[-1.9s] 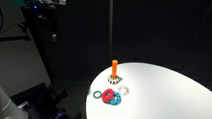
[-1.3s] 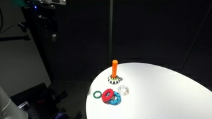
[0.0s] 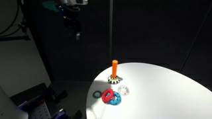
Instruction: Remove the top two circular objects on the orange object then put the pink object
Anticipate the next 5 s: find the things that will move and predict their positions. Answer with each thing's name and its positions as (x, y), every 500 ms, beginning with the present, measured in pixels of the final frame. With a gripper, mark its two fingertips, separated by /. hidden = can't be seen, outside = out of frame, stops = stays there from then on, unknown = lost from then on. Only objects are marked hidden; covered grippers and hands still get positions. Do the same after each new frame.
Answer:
gripper: (77, 40)/(70, 36) (92, 45)/(85, 42) (95, 49)/(87, 45) (98, 49)/(91, 45) (105, 54)/(99, 50) (110, 63)/(105, 58) (113, 71)/(108, 66) (114, 75)/(109, 70) (116, 77)/(111, 72) (117, 78)/(112, 72) (117, 80)/(112, 74)

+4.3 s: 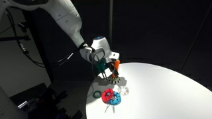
orange peg with striped base: (115, 74) (116, 74) (117, 74) (117, 74) (119, 73) (121, 73) (122, 73) stops
lime green ring: (115, 78) (115, 78) (116, 77) (117, 77) (119, 72) (121, 65) (123, 60) (125, 57) (126, 60) (125, 71) (123, 82)
thin black and white ring: (115, 77) (115, 76) (116, 76) (117, 75) (119, 71) (121, 64) (123, 59) (125, 56) (126, 59) (125, 70) (125, 81)
gripper: (117, 78)/(113, 72) (117, 79)/(112, 73) (117, 80)/(113, 75) (118, 79)/(115, 75) (121, 75)/(118, 71) (123, 67)/(119, 64) (123, 60)/(119, 57) (126, 56)/(122, 53) (128, 62)/(124, 58) (125, 74)/(121, 69) (121, 88)/(118, 82)

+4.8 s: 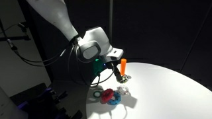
lime green ring: (123, 79) (122, 87) (122, 95) (122, 101) stops
thin black and white ring: (124, 78) (128, 85) (132, 92) (136, 98) stops
gripper: (122, 83)/(119, 77) (121, 94)/(118, 87) (122, 99)/(119, 91) (121, 98)/(118, 89) (120, 94)/(116, 85) (114, 94)/(110, 84) (112, 99)/(109, 89) (111, 101)/(108, 91) (111, 103)/(107, 93) (113, 104)/(109, 94) (113, 103)/(111, 98)

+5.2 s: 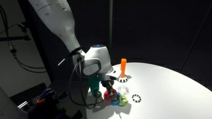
pinkish red ring: (110, 95) (115, 83) (119, 70) (122, 61) (124, 58) stops
gripper: (113, 102)/(112, 98) (117, 92)/(115, 88) (123, 76)/(121, 73) (126, 65)/(124, 63) (130, 62)/(127, 60) (129, 63)/(127, 61) stops

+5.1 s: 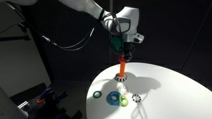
gripper: (127, 63)/(125, 61) (126, 63)/(125, 61) (126, 62)/(124, 60) (127, 63)/(125, 61) (126, 64)/(125, 62) (125, 63)/(124, 61) (126, 62)/(124, 60) (125, 63)/(124, 61) (127, 64)/(123, 59) (127, 63)/(123, 58) (128, 62)/(123, 57)

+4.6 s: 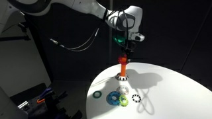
orange peg with striped base: (123, 70) (123, 70) (123, 69) (126, 69) (128, 69) stops
pinkish red ring: (124, 60) (124, 59) (124, 59) (127, 59) (129, 58) stops
gripper: (127, 63)/(123, 57) (128, 62)/(124, 56) (129, 61)/(125, 56) (131, 62)/(127, 57) (131, 62)/(127, 57) (132, 63)/(128, 58) (134, 64)/(130, 59) (136, 62)/(131, 57) stops

